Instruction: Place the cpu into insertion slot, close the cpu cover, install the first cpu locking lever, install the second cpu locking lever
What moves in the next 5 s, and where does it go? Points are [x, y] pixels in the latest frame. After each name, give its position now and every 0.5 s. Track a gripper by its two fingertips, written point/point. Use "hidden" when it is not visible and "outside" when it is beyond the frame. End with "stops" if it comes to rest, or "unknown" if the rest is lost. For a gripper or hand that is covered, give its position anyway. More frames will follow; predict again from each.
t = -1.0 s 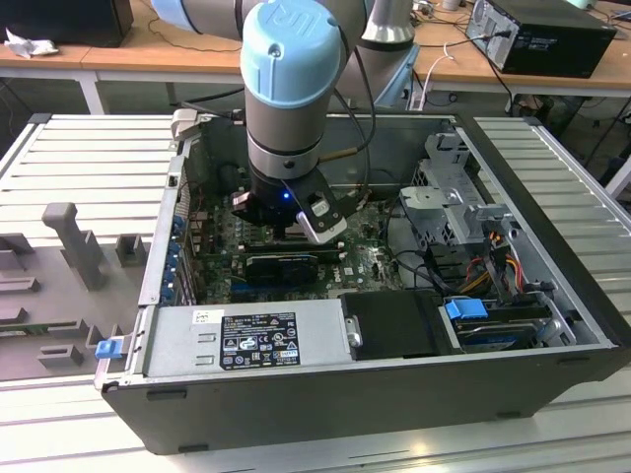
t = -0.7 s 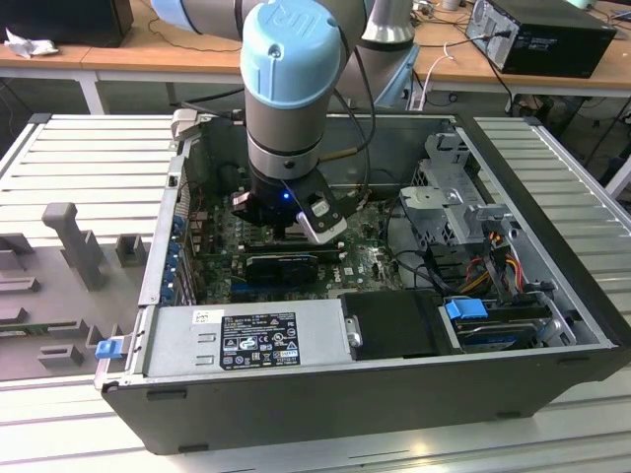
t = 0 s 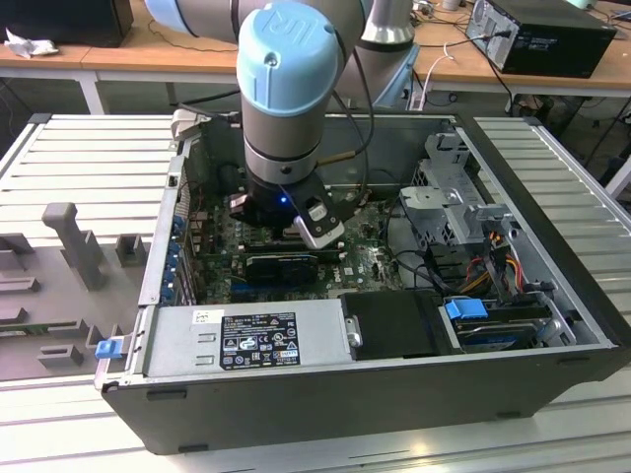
gripper: [278, 236]/[277, 236] [277, 237]/[277, 237] [273, 242]/[273, 242] [273, 242]/[273, 242] [272, 242]/[272, 242] [272, 241]/[271, 241] [270, 241]/[269, 241] [269, 239]/[269, 239] [269, 235]/[269, 235] [269, 229]/[269, 229] [269, 224]/[269, 224]

